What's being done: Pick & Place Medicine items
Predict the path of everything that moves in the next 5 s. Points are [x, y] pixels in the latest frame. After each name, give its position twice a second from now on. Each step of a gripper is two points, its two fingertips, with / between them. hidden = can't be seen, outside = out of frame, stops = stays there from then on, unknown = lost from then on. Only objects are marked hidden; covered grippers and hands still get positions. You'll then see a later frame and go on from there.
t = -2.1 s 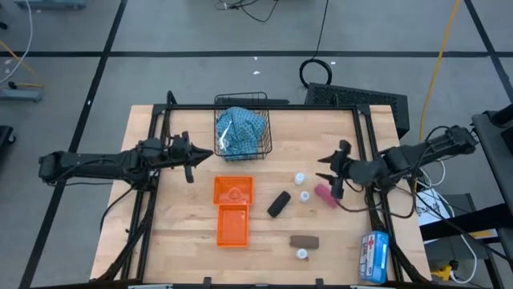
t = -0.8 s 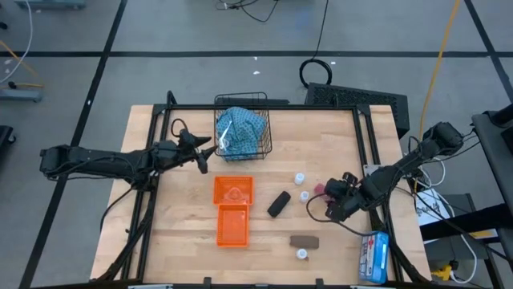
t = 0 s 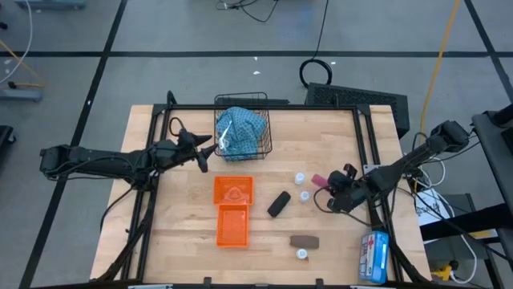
pink bandage roll: [325, 184] [309, 167] [294, 171] [293, 172] [292, 173] [289, 173] [286, 177] [285, 179] [285, 179] [288, 174] [291, 169]
robot's left gripper: [214, 136]/[219, 144] [218, 137]/[221, 146] [245, 156]/[247, 167] [281, 161]/[282, 173] [292, 165]/[292, 178] [290, 170]/[291, 175] [280, 167]/[279, 181] [281, 163]/[282, 177] [279, 172]/[279, 183] [282, 172]/[282, 175] [287, 165]/[287, 168]
robot's right gripper: [326, 186]/[327, 183] [305, 168]/[307, 164] [289, 173]/[289, 169] [287, 175]/[287, 171] [287, 176]/[287, 172] [287, 177]/[287, 173] [284, 181]/[285, 177] [284, 183]/[284, 180] [283, 184]/[284, 180] [288, 184]/[288, 177] [302, 172]/[303, 164]

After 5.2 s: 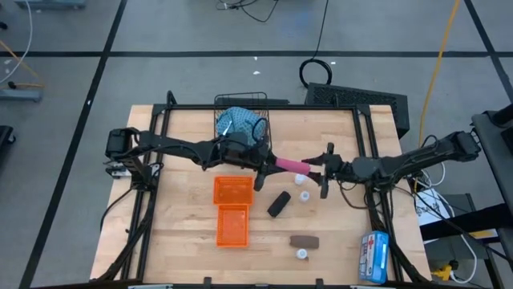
pink bandage roll: [293, 166] [292, 166] [292, 166] [289, 168] [286, 170] [281, 170] [267, 171] [247, 179] [237, 183] stops
robot's left gripper: [287, 165]/[287, 168] [287, 166]/[286, 169] [287, 166]/[286, 169] [267, 153]/[268, 161] [280, 162]/[278, 177] [286, 162]/[284, 173] [270, 164]/[270, 167] [242, 180]/[242, 183] [236, 183]/[236, 185] [235, 178]/[235, 184] [235, 174]/[235, 184]
robot's right gripper: [300, 170]/[302, 161] [303, 176]/[303, 165] [300, 172]/[300, 166] [297, 169]/[297, 167] [292, 172]/[292, 170] [292, 173]/[292, 171] [294, 177]/[294, 167] [300, 177]/[300, 167] stops

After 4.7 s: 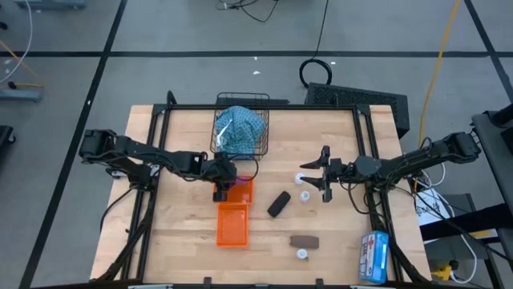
brown bandage roll: [305, 242] [305, 242] [305, 242] [305, 242] [304, 242] [303, 241] [299, 226] [288, 202] [276, 187] [271, 181] [271, 181]
robot's left gripper: [235, 175]/[235, 184] [237, 174]/[237, 183] [249, 162]/[250, 172] [250, 163]/[251, 173] [250, 160]/[252, 170] [249, 158]/[252, 167] [249, 159]/[252, 168] [248, 159]/[250, 169] [267, 160]/[265, 176] [270, 172]/[267, 187] [272, 174]/[270, 187]
robot's right gripper: [300, 177]/[300, 167] [300, 177]/[300, 167] [303, 183]/[301, 174] [304, 229]/[301, 211] [312, 248]/[309, 232] [310, 245]/[309, 234] [310, 233]/[309, 231] [297, 201]/[297, 199] [278, 182]/[278, 179] stops

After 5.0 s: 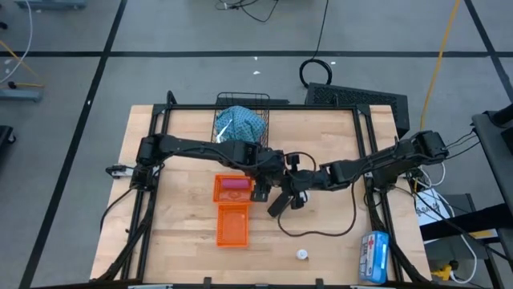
brown bandage roll: [271, 181] hidden hidden hidden [232, 190] stops
robot's left gripper: [272, 174]/[270, 187] [269, 179]/[269, 183] [260, 176]/[259, 178] [237, 179]/[236, 181] [233, 191]/[233, 194] [235, 193]/[234, 197] [238, 191]/[237, 198] [238, 191]/[237, 198] [239, 187]/[238, 198] [245, 174]/[244, 188] [253, 168]/[253, 183]
robot's right gripper: [276, 182]/[275, 179] [275, 184]/[274, 180] [285, 184]/[285, 173] [297, 179]/[297, 166] [297, 177]/[298, 165] [297, 177]/[298, 165] [297, 177]/[298, 165] [297, 177]/[298, 165] [297, 177]/[298, 165] [295, 178]/[296, 166] [279, 198]/[278, 187]

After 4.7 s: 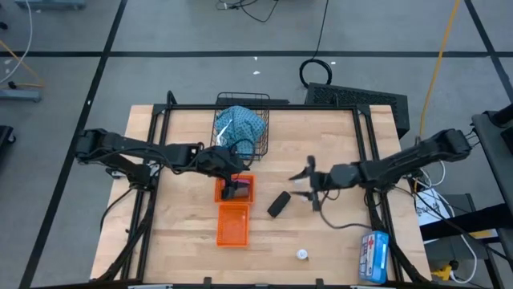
black bandage roll: [279, 204] [279, 204] [279, 204] [279, 204] [276, 205] [274, 203] [273, 201] [269, 185] [269, 180] [269, 180] [260, 179]
small white-capped bottle: [305, 197] [305, 197] [305, 197] hidden hidden hidden [358, 187] stops
robot's left gripper: [250, 170]/[250, 184] [253, 168]/[253, 183] [253, 169]/[252, 183] [253, 169]/[252, 183] [253, 168]/[252, 183] [253, 169]/[252, 183] [253, 169]/[253, 183] [253, 167]/[254, 181] [273, 174]/[272, 189] [272, 171]/[271, 185] [272, 174]/[271, 183]
robot's right gripper: [289, 191]/[288, 179] [278, 199]/[276, 186] [284, 200]/[281, 188] [285, 207]/[282, 193] [282, 209]/[278, 196] [282, 206]/[279, 195] [281, 203]/[280, 197] [277, 184]/[277, 181] stops

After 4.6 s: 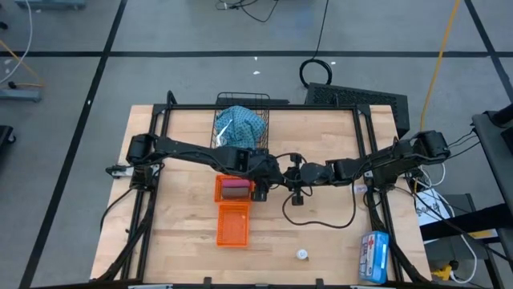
black bandage roll: [269, 180] [258, 179] [247, 179] [238, 179] [235, 182] [233, 184] [234, 186] [239, 189] [241, 187] stops
robot's left gripper: [272, 170]/[271, 184] [272, 176]/[271, 182] [264, 175]/[264, 179] [239, 181]/[239, 185] [238, 186]/[238, 190] [236, 182]/[236, 186] [236, 184]/[236, 187] [240, 190]/[240, 193] [241, 187]/[241, 191] [240, 179]/[241, 191] [238, 172]/[239, 185]
robot's right gripper: [276, 182]/[276, 178] [276, 182]/[276, 178] [281, 181]/[281, 174] [288, 180]/[288, 174] stops

